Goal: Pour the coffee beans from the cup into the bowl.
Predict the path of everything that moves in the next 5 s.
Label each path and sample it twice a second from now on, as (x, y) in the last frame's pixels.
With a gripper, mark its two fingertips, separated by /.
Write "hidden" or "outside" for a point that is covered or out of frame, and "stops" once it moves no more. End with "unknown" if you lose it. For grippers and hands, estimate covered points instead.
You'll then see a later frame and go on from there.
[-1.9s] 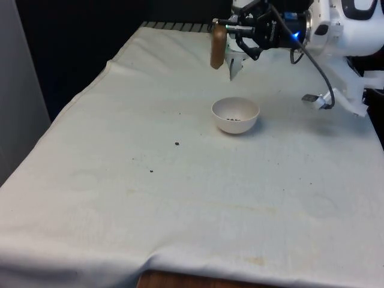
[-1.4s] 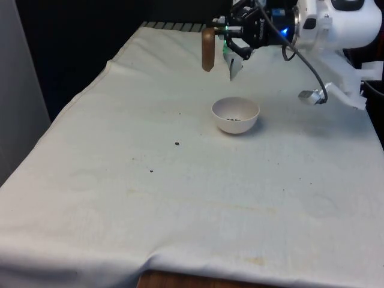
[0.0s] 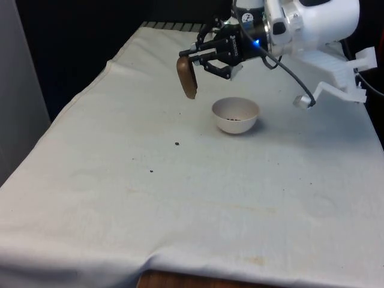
brown wooden cup: (187, 77) (178, 77) (170, 77) (161, 77) (155, 80) (149, 86) (144, 90) (140, 95) (136, 99) (133, 104) (132, 108)
black two-finger gripper: (180, 54)/(182, 60) (170, 54)/(172, 60) (160, 54)/(162, 60) (149, 55)/(152, 60) (142, 59)/(146, 65) (134, 66)/(138, 71) (128, 72)/(133, 77) (123, 78)/(129, 83) (120, 83)/(126, 88) (116, 89)/(123, 94) (115, 94)/(122, 99)

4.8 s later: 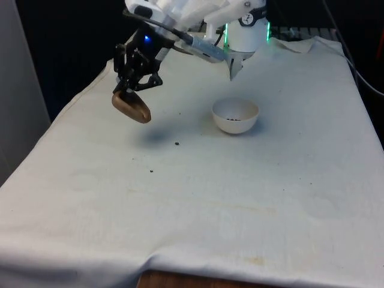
brown wooden cup: (131, 106) (133, 110) (139, 119) (146, 126) (148, 127) (150, 128) (150, 131) (150, 134) (151, 135) (151, 138) (150, 140)
black two-finger gripper: (115, 92)/(122, 97) (116, 97)/(123, 102) (122, 109)/(128, 113) (128, 117)/(134, 121) (130, 120)/(137, 123) (132, 123)/(138, 125) (132, 127)/(138, 129) (132, 131)/(138, 133) (133, 132)/(139, 134) (133, 134)/(139, 136) (129, 134)/(141, 137)

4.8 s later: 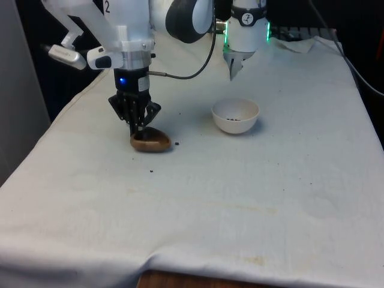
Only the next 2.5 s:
black two-finger gripper: (132, 136)/(138, 138) (125, 131)/(146, 136) (120, 124)/(151, 132) (118, 115)/(151, 122) (116, 105)/(150, 112) (114, 95)/(149, 101)

